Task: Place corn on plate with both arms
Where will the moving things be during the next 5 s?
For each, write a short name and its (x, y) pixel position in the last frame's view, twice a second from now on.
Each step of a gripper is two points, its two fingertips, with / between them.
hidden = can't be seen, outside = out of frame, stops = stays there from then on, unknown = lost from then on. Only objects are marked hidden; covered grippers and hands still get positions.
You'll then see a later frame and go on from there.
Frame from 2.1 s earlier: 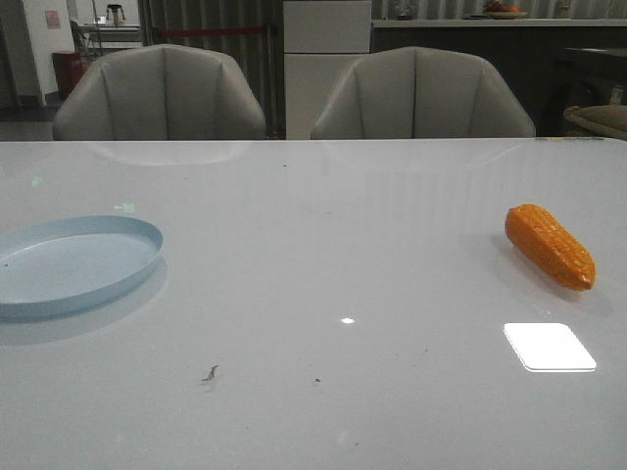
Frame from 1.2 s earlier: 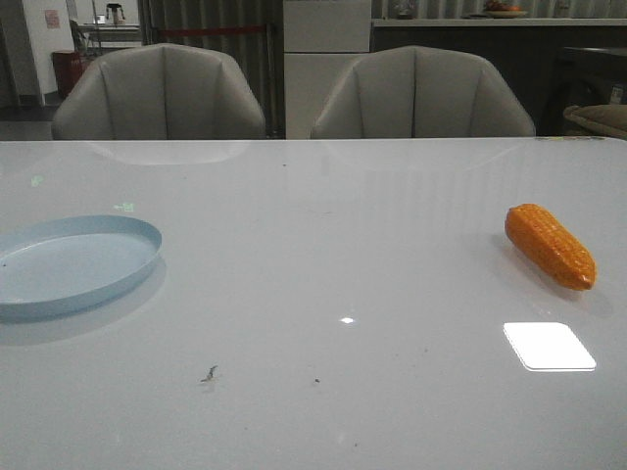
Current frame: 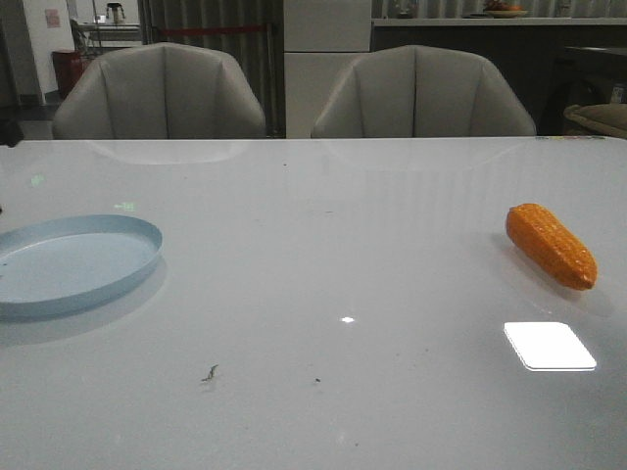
light blue plate: (59, 266) (67, 260) (120, 220) (209, 173) (276, 218) (340, 260) stops
robot's left gripper: outside outside/(30, 247) (33, 233)/(44, 230) (152, 161)/(161, 157) (259, 227)/(269, 224) (262, 252)/(277, 247) (240, 135)/(255, 129) outside outside outside outside
robot's right gripper: outside outside outside outside outside outside outside outside (544, 148)/(591, 148) (529, 231)/(574, 232) (524, 252)/(569, 253)

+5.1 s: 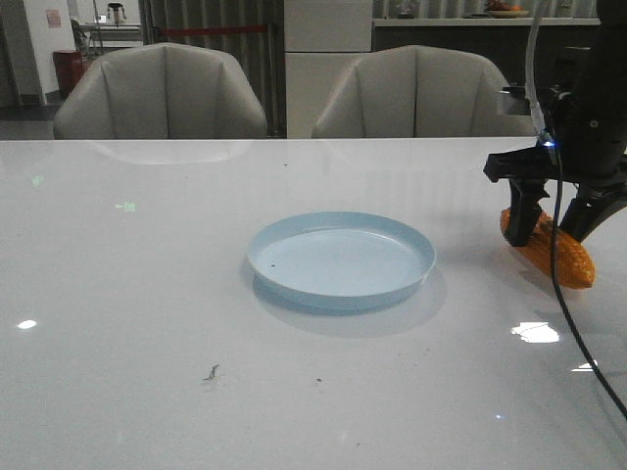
orange corn cob: (548, 246) (451, 235) (354, 225) (322, 247) stops
robot's right gripper: (524, 251)/(568, 252) (474, 168)/(511, 164) (297, 166)/(335, 158) (294, 259)/(331, 246) (290, 252)/(330, 237) (335, 72)/(381, 65) outside outside stops

